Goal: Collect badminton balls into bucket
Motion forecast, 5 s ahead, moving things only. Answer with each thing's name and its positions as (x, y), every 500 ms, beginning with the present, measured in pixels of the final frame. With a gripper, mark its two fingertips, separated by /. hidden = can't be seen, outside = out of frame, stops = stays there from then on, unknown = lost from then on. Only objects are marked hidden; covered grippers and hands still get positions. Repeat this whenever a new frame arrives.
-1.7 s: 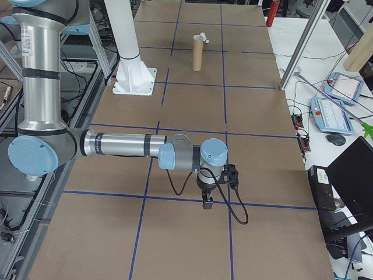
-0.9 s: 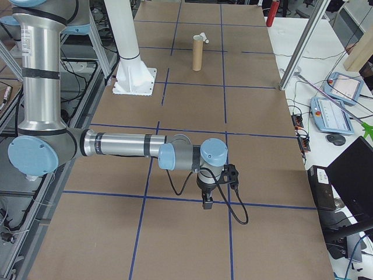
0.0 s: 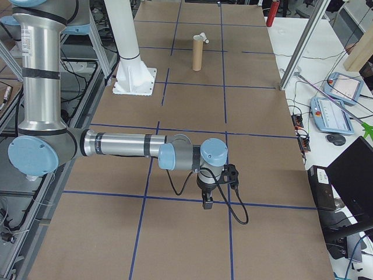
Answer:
white shuttlecock: (204, 38) (204, 38) (204, 38) (204, 38) (204, 37) (203, 35) (203, 33) (204, 29) (206, 23) (208, 18) (202, 19)
left gripper: outside outside outside (201, 33)/(206, 31) (202, 33)/(205, 33) (202, 31)/(205, 30) (202, 28)/(205, 28) (203, 25)/(205, 25) (206, 20)/(208, 19) (208, 15)/(210, 14) (202, 16)/(204, 16)

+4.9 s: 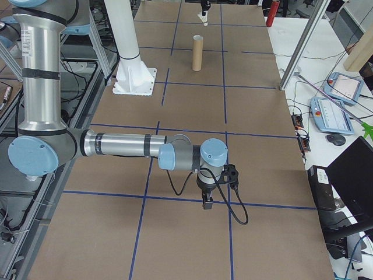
white shuttlecock: (203, 19) (201, 23) (199, 26) (198, 29) (198, 33) (198, 36) stops
left gripper: (203, 15)/(205, 15) (201, 20)/(203, 20) (199, 24)/(201, 24) (198, 27)/(200, 26) outside outside outside outside outside outside outside

